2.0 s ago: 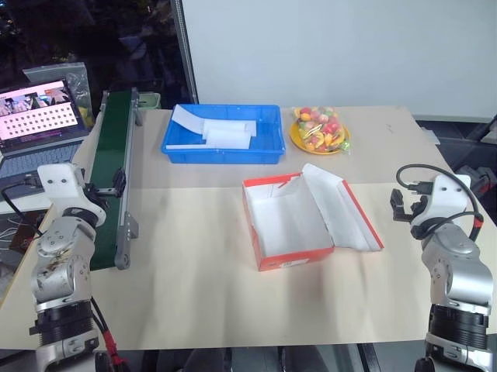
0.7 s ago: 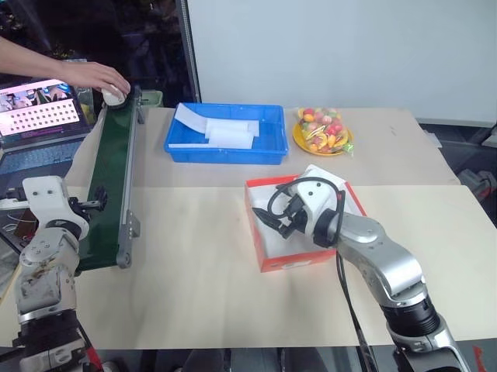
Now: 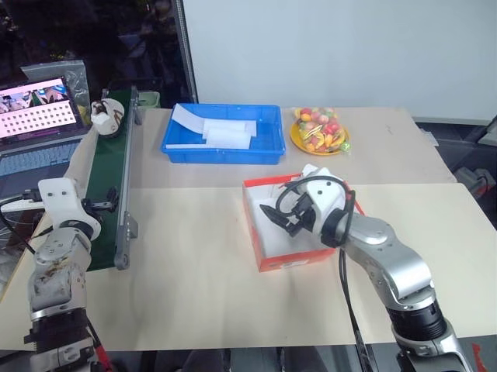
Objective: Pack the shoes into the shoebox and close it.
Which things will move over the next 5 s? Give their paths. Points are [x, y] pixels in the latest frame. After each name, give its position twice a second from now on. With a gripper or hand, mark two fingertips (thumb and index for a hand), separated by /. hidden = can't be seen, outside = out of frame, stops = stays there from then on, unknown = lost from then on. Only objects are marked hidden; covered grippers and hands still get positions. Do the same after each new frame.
white sneaker with brown logo: [108, 118] [104, 138] [99, 162] [96, 191] [147, 182] [199, 174] [230, 168] [231, 164] [232, 159] [248, 164] [289, 182]
left gripper: [68, 188]/[113, 188] [66, 195]/[110, 195] [70, 202]/[112, 202] [71, 202]/[112, 202] [123, 191]/[159, 198] [175, 181]/[206, 193] [207, 174]/[235, 191] [207, 171]/[239, 190] [207, 167]/[244, 189] [215, 173]/[249, 198] [235, 190]/[259, 222]
right gripper: [259, 205]/[284, 184] [259, 203]/[284, 183] [259, 203]/[284, 183] [258, 203]/[284, 183] [253, 188]/[273, 184] [248, 172]/[262, 184] [242, 162]/[254, 183] [236, 157]/[248, 177] [230, 152]/[242, 171] [242, 158]/[252, 173] [278, 177]/[283, 185]

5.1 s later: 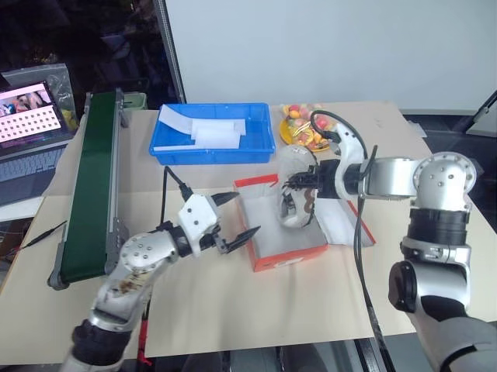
white sneaker with brown logo: [297, 186] [302, 203] [309, 219] [308, 230] [307, 230] stops
white sneaker with brown logo: hidden hidden hidden hidden hidden [109, 95] [106, 106] [103, 126] [98, 149] [94, 175] [92, 195]
red shoebox with hinged lid: [295, 218] [301, 220] [308, 222] [307, 227] stops
left gripper: [239, 193]/[261, 226] [237, 198]/[255, 235] [240, 199]/[256, 238] [216, 195]/[237, 230] [153, 186]/[187, 205] [90, 176]/[138, 180] [67, 179]/[119, 178] [70, 184]/[122, 184] [66, 182]/[117, 184] [61, 181]/[107, 185] [72, 197]/[111, 203]
right gripper: [286, 181]/[290, 187] [286, 191]/[291, 197] [287, 199]/[295, 205] [275, 196]/[284, 194] [255, 199]/[269, 188] [234, 202]/[254, 181] [232, 206]/[254, 183] [233, 208]/[255, 185] [230, 215]/[252, 190] [229, 219]/[250, 193] [231, 209]/[254, 183]
human hand: outside outside outside outside outside [92, 84]/[109, 86] [33, 95]/[45, 102] outside outside outside outside

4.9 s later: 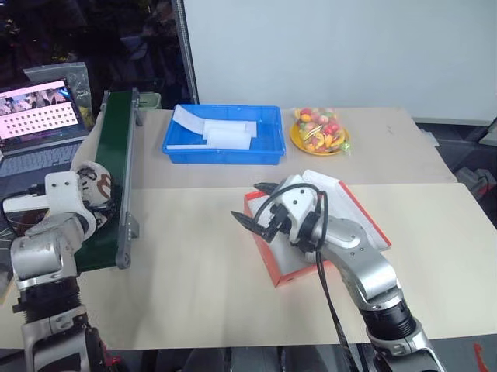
white sneaker with brown logo: [92, 195] [92, 195] [154, 156] [236, 162] [241, 169] [244, 170] [246, 171] [255, 163] [284, 151] [281, 218] [284, 237]
left gripper: [71, 198]/[111, 203] [76, 197]/[112, 202] [137, 169]/[170, 175] [219, 173]/[246, 181] [223, 178]/[251, 186] [226, 179]/[254, 187] [228, 180]/[255, 188] [233, 173]/[264, 190] [227, 178]/[251, 199] [215, 213]/[227, 248] [223, 210]/[236, 245]
right gripper: [231, 211]/[253, 185] [233, 200]/[257, 175] [244, 175]/[262, 166] [253, 152]/[260, 165] [250, 148]/[256, 166] [249, 146]/[256, 164] [250, 147]/[256, 164] [259, 139]/[265, 156] [291, 126]/[296, 142] [270, 191]/[276, 199] [269, 213]/[276, 219]

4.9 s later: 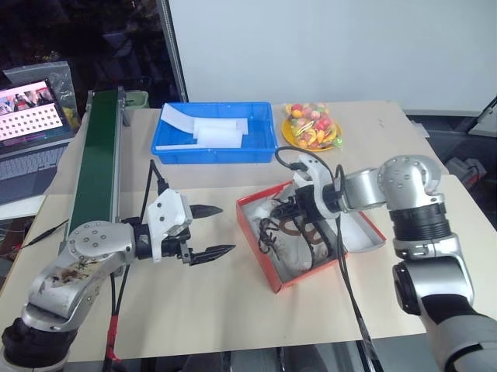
white sneaker with brown logo: [309, 231] [308, 230] [307, 227] [307, 226] [307, 226] [305, 213] [303, 208] [302, 205] [300, 202] hidden hidden
white sneaker with brown logo: [285, 236] [279, 240] [278, 238] [279, 237] [278, 236] [282, 228] [283, 225] [285, 224] [285, 222] hidden hidden
red shoebox with hinged lid: [304, 231] [304, 230] [304, 228] [304, 227] [304, 226] [303, 216] [302, 212] [302, 209] [300, 207] [289, 212] [287, 214]
left gripper: [223, 210]/[236, 246] [225, 208]/[238, 244] [238, 205]/[251, 241] [248, 202]/[260, 238] [252, 202]/[263, 237] [252, 202]/[262, 237] [253, 200]/[264, 235] [253, 198]/[268, 230] [252, 195]/[271, 225] [247, 190]/[265, 220] [244, 188]/[263, 219]
right gripper: [270, 213]/[277, 219] [266, 214]/[273, 220] [263, 163]/[268, 169] [342, 205]/[346, 210] [361, 258]/[361, 265] [368, 223]/[370, 227] [369, 203]/[375, 200] [364, 204]/[373, 193] [353, 206]/[370, 187] [310, 203]/[317, 201] [292, 196]/[295, 201]

